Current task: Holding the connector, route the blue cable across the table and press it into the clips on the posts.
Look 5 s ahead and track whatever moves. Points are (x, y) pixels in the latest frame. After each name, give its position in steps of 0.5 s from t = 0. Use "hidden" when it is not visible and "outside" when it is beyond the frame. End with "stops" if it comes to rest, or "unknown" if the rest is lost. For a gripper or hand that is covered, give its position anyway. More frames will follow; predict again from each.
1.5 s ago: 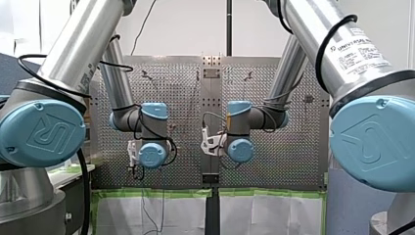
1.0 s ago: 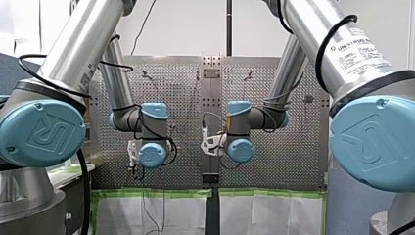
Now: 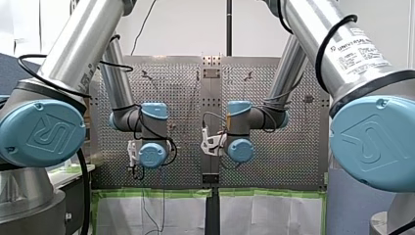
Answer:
robot's right gripper: (222, 140) (222, 140) (222, 140) (222, 140) (222, 140) (222, 140) (222, 140) (222, 140) (222, 140) (222, 154) (222, 154)

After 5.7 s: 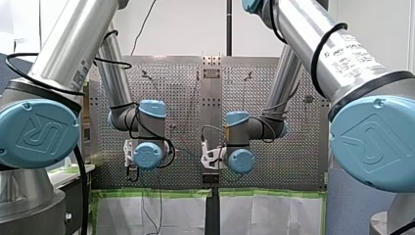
blue cable with connector: (160, 188) (155, 180) (148, 170) (144, 156) (142, 142) (139, 136) (136, 132) (133, 132) (130, 129) (126, 129) (122, 130)
robot's left gripper: (168, 144) (163, 135) (153, 118) (150, 97) (146, 76) (145, 73) (139, 69) (138, 74) (135, 72) (132, 72) (131, 72)
robot's right gripper: (222, 154) (212, 134) (205, 113) (198, 89) (192, 86) (189, 75) (185, 73) (178, 75) (175, 65) (169, 69) (170, 70)

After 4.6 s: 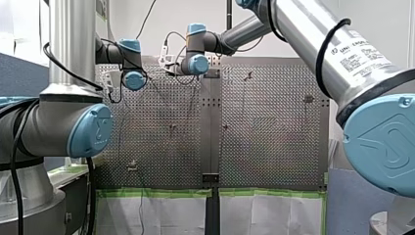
blue cable with connector: (125, 129) (121, 130) (119, 133) (121, 136) (124, 140) (127, 141) (131, 142) (134, 143) (137, 140) stops
robot's left gripper: (131, 71) (129, 72) (131, 79) (134, 78) (130, 86) (133, 95) (134, 88) (137, 84) (143, 74) (152, 69) (155, 71)
robot's right gripper: (169, 70) (171, 71) (173, 71) (175, 71) (176, 71) (176, 72) (176, 73) (179, 74) stops

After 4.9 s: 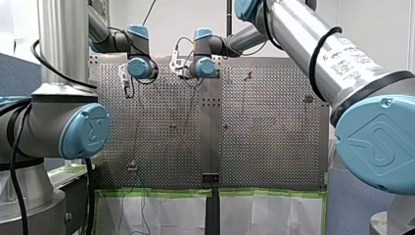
blue cable with connector: (137, 140) (137, 141) (136, 142) (137, 147) (139, 154) (140, 161) (139, 163) (138, 164) (137, 167) (137, 165) (138, 163)
robot's left gripper: (154, 70) (157, 73) (157, 73) (156, 82) (154, 98) (154, 107) (156, 118) (157, 122) (160, 127) (161, 128) (161, 122)
robot's right gripper: (181, 74) (182, 74) (182, 74) (181, 77) (182, 90) (184, 107) (189, 116) (190, 121) (191, 127) (192, 123) (198, 126)

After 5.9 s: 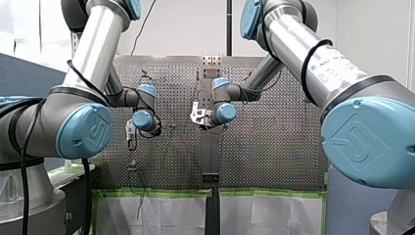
blue cable with connector: (138, 158) (138, 158) (138, 157) (139, 155) (139, 153) (139, 150) (139, 150) (139, 150) (139, 149) (139, 143) (140, 133)
robot's left gripper: (159, 129) (159, 127) (164, 130) (172, 125) (181, 119) (184, 122) (186, 124) (186, 130) (186, 130) (187, 126) (188, 113)
robot's right gripper: (202, 125) (202, 126) (204, 126) (205, 127) (207, 126) (208, 126) (209, 126) (209, 126) (209, 126) (210, 116) (214, 110)

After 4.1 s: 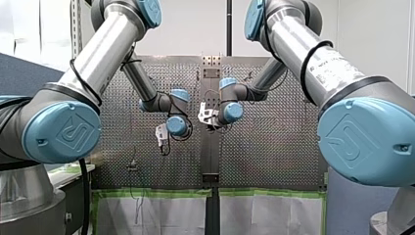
blue cable with connector: (139, 149) (139, 141) (141, 131) (144, 119) (149, 108) (152, 103) (153, 104) (154, 104) (156, 103) stops
robot's left gripper: (186, 130) (188, 124) (189, 109) (190, 92) (186, 69) (187, 73) (187, 73) (186, 77) (186, 82) stops
robot's right gripper: (209, 126) (210, 115) (215, 108) (216, 89) (218, 63) (219, 73) (220, 71) (219, 73) (225, 78) (229, 77) (230, 76)

